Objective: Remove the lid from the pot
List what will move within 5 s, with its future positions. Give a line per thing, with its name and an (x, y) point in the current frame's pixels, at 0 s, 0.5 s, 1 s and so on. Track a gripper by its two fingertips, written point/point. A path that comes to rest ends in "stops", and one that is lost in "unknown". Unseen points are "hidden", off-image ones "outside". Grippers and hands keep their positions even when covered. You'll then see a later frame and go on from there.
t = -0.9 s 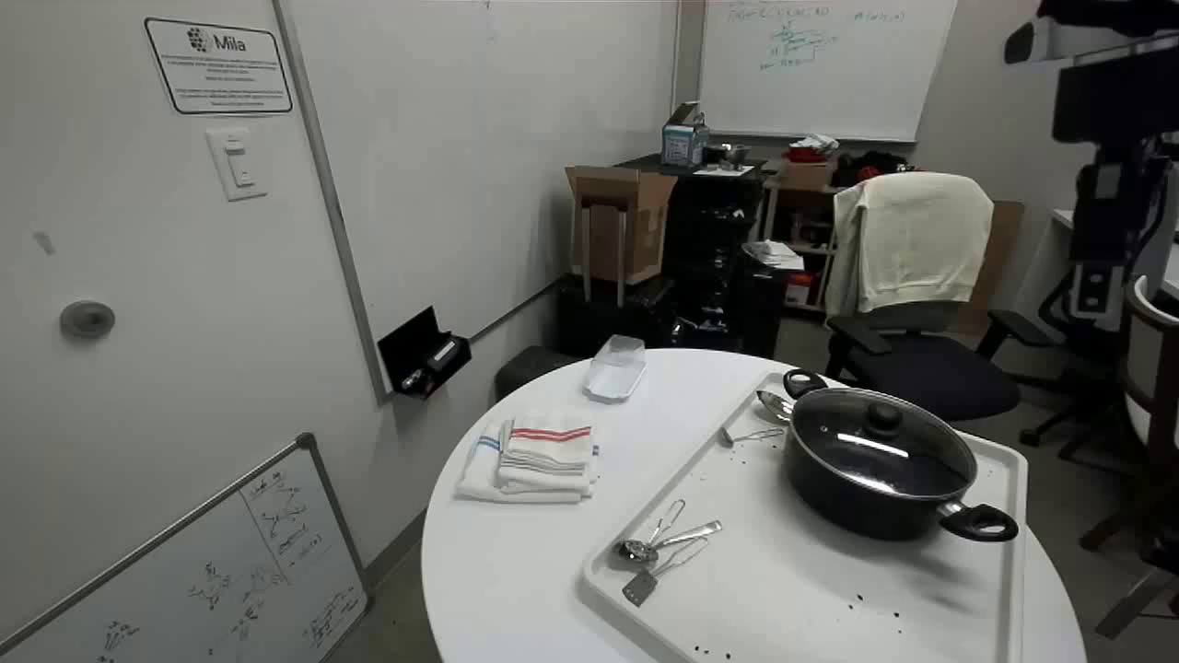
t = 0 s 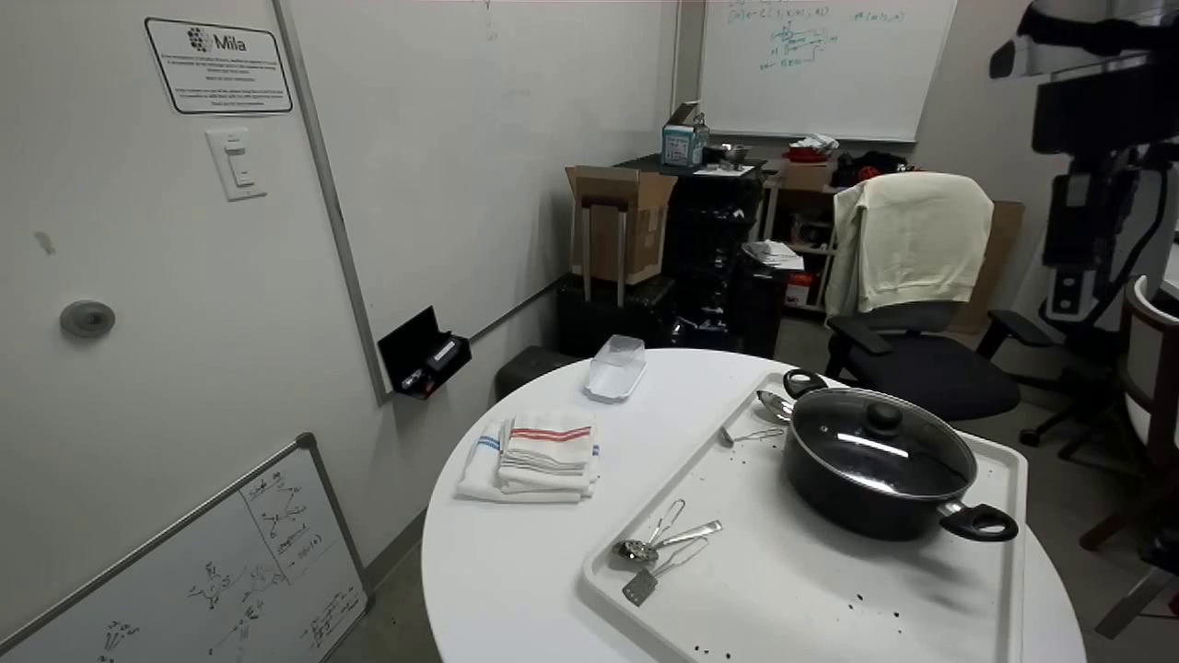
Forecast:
gripper: (1085, 281)/(1061, 316) (1010, 303)/(982, 328) (974, 340)/(947, 363) (946, 374)/(915, 396) (921, 385)/(889, 406) (906, 393)/(874, 414) (901, 401)/(868, 422) (894, 408)/(869, 425) (890, 412)/(872, 423) (889, 404)/(872, 415) (882, 395)/(866, 408)

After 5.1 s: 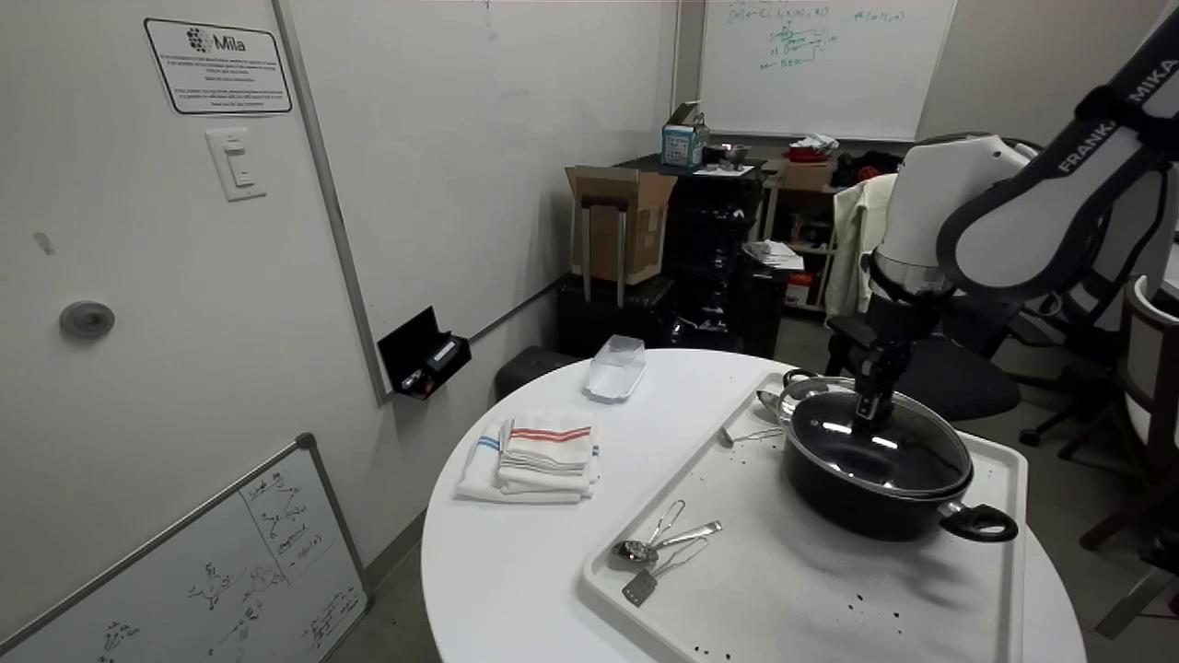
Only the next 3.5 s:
glass pot lid with black knob: (881, 438) (866, 481) (858, 537) (848, 577) (828, 596) (819, 609) stops
gripper: (879, 401)/(864, 414) (866, 438)/(857, 458) (852, 489)/(851, 520) (840, 523)/(841, 558) (819, 544)/(818, 577) (818, 566)/(816, 599) (817, 561)/(815, 604) (829, 544)/(833, 607)

